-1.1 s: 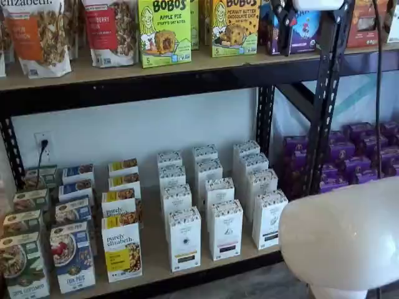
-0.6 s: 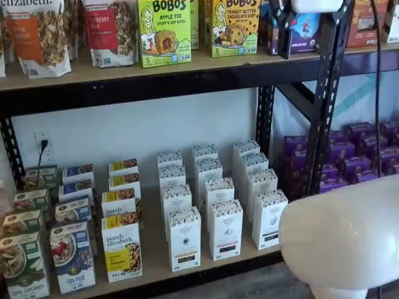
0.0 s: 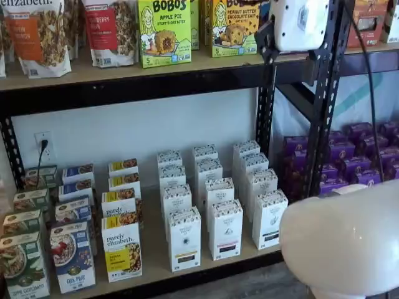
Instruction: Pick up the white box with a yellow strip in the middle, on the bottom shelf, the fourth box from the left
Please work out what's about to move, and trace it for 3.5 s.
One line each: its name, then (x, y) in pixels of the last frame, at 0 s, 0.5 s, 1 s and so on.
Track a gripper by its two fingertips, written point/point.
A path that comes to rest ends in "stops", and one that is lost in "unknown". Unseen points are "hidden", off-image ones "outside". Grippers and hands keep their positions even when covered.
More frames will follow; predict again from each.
gripper: (269, 85)/(306, 82) (257, 116)/(292, 112) (247, 142)/(280, 138) (238, 163)/(269, 158) (228, 179)/(258, 173) (220, 191)/(248, 185) (214, 200)/(240, 194) (211, 209)/(237, 203)

